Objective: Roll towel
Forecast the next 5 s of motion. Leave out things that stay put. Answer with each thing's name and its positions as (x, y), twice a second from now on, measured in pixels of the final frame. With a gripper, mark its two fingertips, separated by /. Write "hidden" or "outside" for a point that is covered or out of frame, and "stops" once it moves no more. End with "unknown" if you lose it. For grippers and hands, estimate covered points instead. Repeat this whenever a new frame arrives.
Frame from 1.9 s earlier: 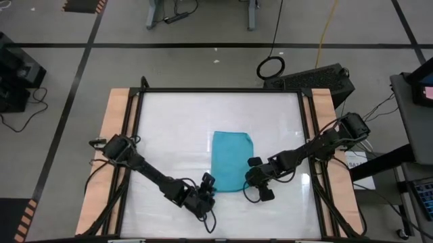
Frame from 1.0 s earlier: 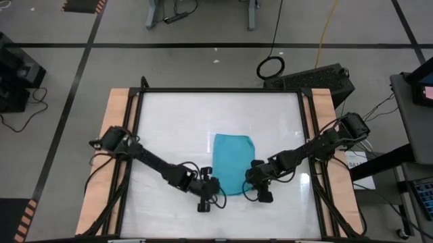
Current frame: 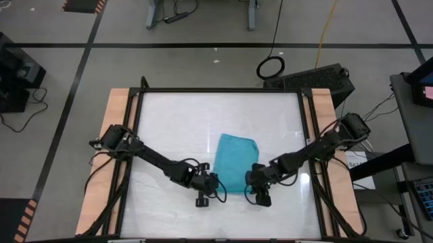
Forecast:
robot's left gripper: (213, 188)/(213, 188) (216, 190)/(216, 190) (218, 197)/(218, 197) (220, 191)/(220, 191) (220, 179)/(220, 179) (219, 179)/(219, 179) (220, 178)/(220, 179) (220, 179)/(220, 179) (219, 180)/(220, 180) (219, 181)/(219, 181) (215, 165)/(215, 172)
robot's right gripper: (251, 194)/(251, 194) (252, 195)/(252, 195) (255, 199)/(255, 199) (255, 201)/(255, 201) (254, 198)/(254, 198) (258, 196)/(259, 194) (260, 200)/(261, 197) (257, 205)/(256, 198) (253, 199)/(251, 190) (255, 197)/(255, 190) (256, 193)/(257, 191)

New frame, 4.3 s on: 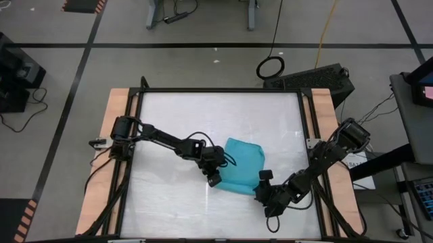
teal towel: (241, 167) (241, 167) (241, 168) (242, 168) (243, 167) (244, 167) (239, 170) (241, 176) (242, 179) (242, 176) (241, 174)
robot's left gripper: (219, 180)/(220, 180) (221, 176)/(221, 180) (216, 174)/(212, 182) (218, 186)/(213, 193) (221, 184)/(216, 191) (222, 179)/(221, 182) (214, 195)/(214, 195) (216, 197)/(216, 197) (215, 197)/(215, 197) (218, 190)/(218, 190) (215, 188)/(216, 189)
robot's right gripper: (255, 197)/(254, 190) (256, 195)/(256, 191) (257, 193)/(257, 191) (257, 193)/(257, 192) (257, 193)/(257, 192) (257, 193)/(257, 192) (257, 196)/(257, 195) (260, 207)/(260, 207) (260, 208)/(260, 208) (260, 203)/(260, 202) (259, 204)/(262, 200)

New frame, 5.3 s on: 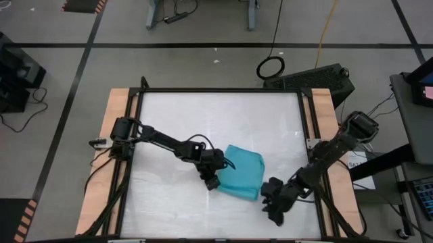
teal towel: (240, 173) (241, 173) (242, 173) (242, 173) (242, 180) (244, 185) (246, 186) stops
robot's left gripper: (216, 187)/(216, 187) (216, 187)/(217, 187) (217, 185)/(217, 185) (217, 185)/(217, 185) (215, 193)/(215, 194) (215, 195)/(216, 197) (218, 190)/(216, 196) (217, 202)/(211, 208) (221, 201)/(214, 207) (222, 197)/(216, 203) (219, 204)/(212, 209)
robot's right gripper: (263, 211)/(263, 204) (262, 208)/(260, 201) (257, 204)/(255, 197) (254, 198)/(254, 196) (255, 212)/(255, 212) (255, 212)/(255, 212) (257, 215)/(257, 215) stops

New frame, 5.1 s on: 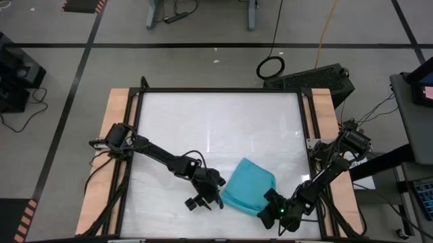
robot's left gripper: (218, 204)/(212, 210) (224, 196)/(218, 202) (230, 194)/(224, 200) (226, 193)/(226, 193) (213, 197)/(213, 197) (214, 197)/(214, 197) (216, 196)/(216, 196) (219, 192)/(219, 192) stops
robot's right gripper: (259, 216)/(259, 216) (259, 216)/(259, 216) (259, 217)/(259, 217) (258, 222)/(259, 221) (265, 217)/(267, 213) (259, 219)/(258, 212) (251, 216)/(249, 209) (253, 218)/(251, 211) (253, 214)/(252, 207) (252, 211)/(251, 204) (255, 211)/(255, 203)

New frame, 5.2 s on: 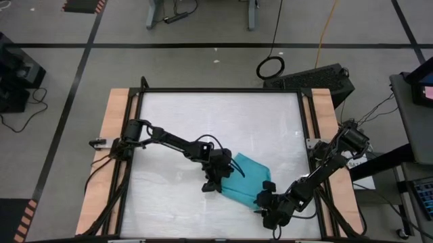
teal towel: (246, 182) (244, 183) (244, 178) (241, 174) (240, 174) (239, 174) (238, 173) (231, 159) (225, 146) (225, 142) (225, 142)
robot's left gripper: (219, 192)/(219, 192) (217, 199)/(217, 199) (218, 191)/(218, 191) (218, 191)/(217, 193) (228, 170)/(225, 176) (230, 164)/(228, 169) (221, 161)/(220, 165) (212, 152)/(212, 156) (207, 142)/(207, 146) (207, 137)/(207, 141) (215, 156)/(212, 164)
robot's right gripper: (256, 212)/(256, 203) (258, 205)/(258, 205) (257, 198)/(257, 198) (257, 193)/(257, 193) (257, 194)/(257, 194) (256, 195)/(256, 195) (254, 194)/(254, 194) (248, 176)/(248, 176) (244, 163)/(244, 162) (242, 158)/(242, 158) (242, 159)/(242, 159)

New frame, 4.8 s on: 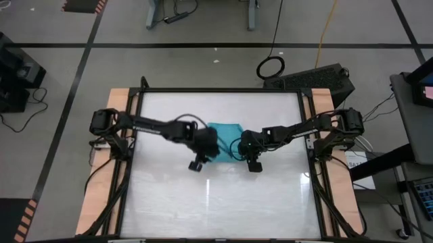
teal towel: (225, 142) (225, 142) (225, 143) (225, 147) (225, 151) (225, 154) (225, 159) (224, 161) (224, 160) stops
robot's left gripper: (213, 155)/(211, 160) (210, 154)/(206, 163) (210, 156)/(209, 161) (210, 165)/(210, 165) (210, 168)/(210, 168) (208, 171)/(207, 171) (208, 172)/(207, 173) (203, 179)/(203, 181) (200, 171)/(199, 176) (211, 176)/(208, 182) (214, 172)/(211, 182)
robot's right gripper: (242, 159)/(242, 159) (242, 159)/(242, 159) (241, 159)/(241, 159) (244, 164)/(243, 161) (247, 171)/(244, 163) (240, 168)/(239, 163) (243, 172)/(242, 169) (243, 175)/(243, 174) (243, 167)/(243, 167) (243, 164)/(243, 164) (244, 163)/(244, 162)

